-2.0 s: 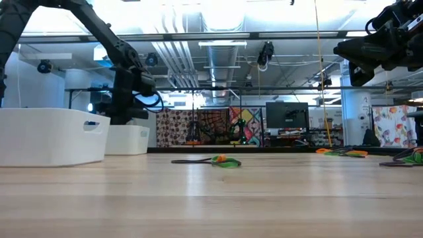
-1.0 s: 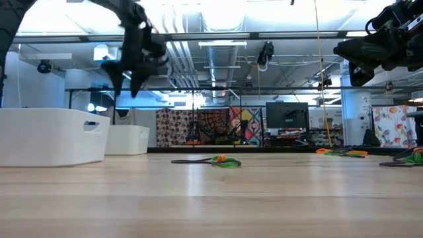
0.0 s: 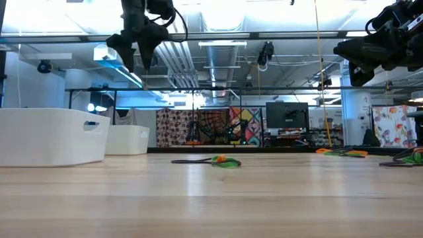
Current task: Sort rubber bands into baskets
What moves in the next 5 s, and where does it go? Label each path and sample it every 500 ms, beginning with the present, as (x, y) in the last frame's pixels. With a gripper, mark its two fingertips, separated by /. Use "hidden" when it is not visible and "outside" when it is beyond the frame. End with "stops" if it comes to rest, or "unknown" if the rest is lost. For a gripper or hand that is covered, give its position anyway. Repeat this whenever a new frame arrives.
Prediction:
green rubber band: (225, 163) (225, 163) (225, 163) (225, 163) (225, 163) (225, 163) (225, 163) (220, 159) (191, 131) (147, 114) hidden
black rubber band: (206, 162) (206, 162) (206, 162) (206, 162) (206, 162) (206, 162) (206, 162) (204, 162) (196, 163) stops
robot's left gripper: (131, 71)/(145, 69) (149, 68)/(162, 62) (199, 62)/(204, 50) (203, 104)/(204, 96) (209, 140)/(212, 137) (212, 148)/(214, 146) (212, 159)/(217, 158) (214, 168)/(215, 168) (178, 121)/(178, 121) (145, 101)/(145, 101) (109, 123)/(109, 123)

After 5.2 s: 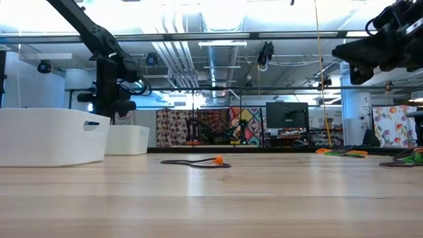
black rubber band: (196, 163) (196, 163) (196, 163) (196, 163) (196, 163) (196, 163) (196, 154) (38, 69) hidden hidden hidden
robot's left gripper: (105, 128)/(106, 128) (103, 125)/(109, 127) (159, 84)/(164, 78) (196, 117)/(200, 111) (204, 157)/(207, 156) (204, 171)/(205, 171) (192, 134)/(192, 134) (64, 11)/(64, 11) outside outside outside
robot's right gripper: (337, 64)/(336, 65) (329, 72)/(328, 73) (328, 72)/(328, 73) (324, 58)/(324, 59) (306, 53)/(306, 54) (296, 37)/(297, 38) (288, 17)/(288, 19) (261, 45)/(262, 47) (250, 64)/(251, 65) (252, 55)/(253, 56) (255, 47)/(256, 48)

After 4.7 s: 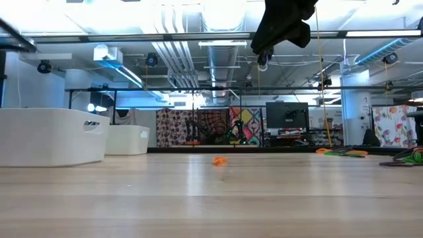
orange rubber band: (219, 161) (219, 161) (219, 161) (219, 161) (216, 160) (202, 158) (156, 128) (105, 91) hidden hidden hidden
robot's left gripper: outside outside (169, 51)/(171, 35) (208, 128)/(223, 120) (216, 166)/(230, 167) (215, 168)/(216, 168) (177, 84)/(177, 84) (72, 89)/(72, 89) (39, 139)/(40, 139) (38, 111)/(45, 113) (129, 22)/(132, 10)
robot's right gripper: (252, 54)/(253, 56) (256, 38)/(257, 39) (259, 43)/(259, 45) (279, 51)/(280, 61) (278, 51)/(279, 61) (279, 51)/(280, 62) (281, 49)/(283, 60) (280, 35)/(282, 52) (300, 53)/(305, 65) (370, 111)/(380, 109) (402, 147)/(413, 143)

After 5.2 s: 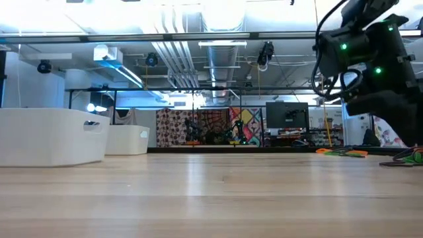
orange rubber band: (419, 151) hidden (379, 159) (383, 159) (387, 159) (314, 149) (245, 153) (224, 160) (224, 160) (224, 160) (212, 154)
black rubber band: (408, 155) (405, 159) (391, 161) (392, 161) (392, 161) (335, 157) (275, 159) (254, 161) (254, 161) (254, 161) (241, 158)
robot's right gripper: (416, 154)/(422, 151) (419, 179)/(422, 179) (298, 127)/(298, 127) (339, 142)/(341, 142) (363, 178)/(370, 176) (317, 158)/(317, 158) (218, 161)/(219, 161) (216, 166)/(218, 166) (204, 156)/(207, 156) (204, 166)/(206, 164) (198, 162)/(198, 162)

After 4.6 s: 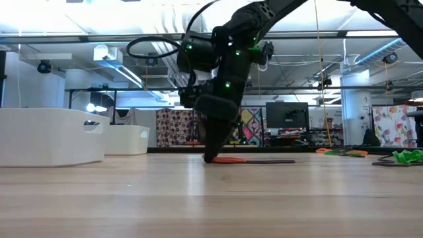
orange rubber band: (224, 160) (208, 151) (196, 139) (203, 145) (202, 153) (204, 159) stops
black rubber band: (254, 161) (236, 157) (218, 152) (217, 156) (217, 160) (216, 163) (216, 163) (216, 163) (216, 163) (205, 158) (182, 147)
robot's left gripper: outside outside outside outside outside outside (137, 20)/outside (187, 133)/(190, 130) (215, 157)/(219, 159) (227, 177)/(232, 178) (220, 184)/(220, 184)
robot's right gripper: (208, 170)/(210, 169) (190, 154)/(190, 154) (175, 141)/(175, 141) (183, 155)/(183, 155) (187, 154)/(189, 153) (228, 151)/(227, 151) (276, 80)/(273, 83) outside outside outside outside

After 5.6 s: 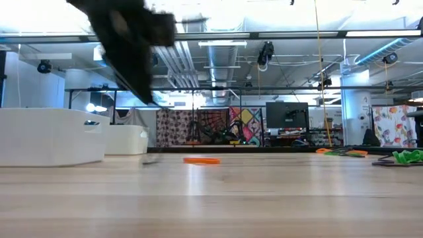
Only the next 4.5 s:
orange rubber band: (202, 161) (202, 161) (202, 161) (202, 161) (202, 161) (202, 161) (202, 161) (202, 161) (200, 160) (179, 140)
robot's left gripper: (152, 105)/(152, 105) outside outside outside outside (110, 60)/(111, 47) (171, 121)/(182, 113) (183, 151)/(197, 146) (183, 166)/(189, 166) (176, 136)/(176, 136)
robot's right gripper: outside outside outside outside outside (249, 7)/(253, 15) (280, 3)/(284, 17) outside/(288, 14) outside/(288, 14) outside/(291, 14)

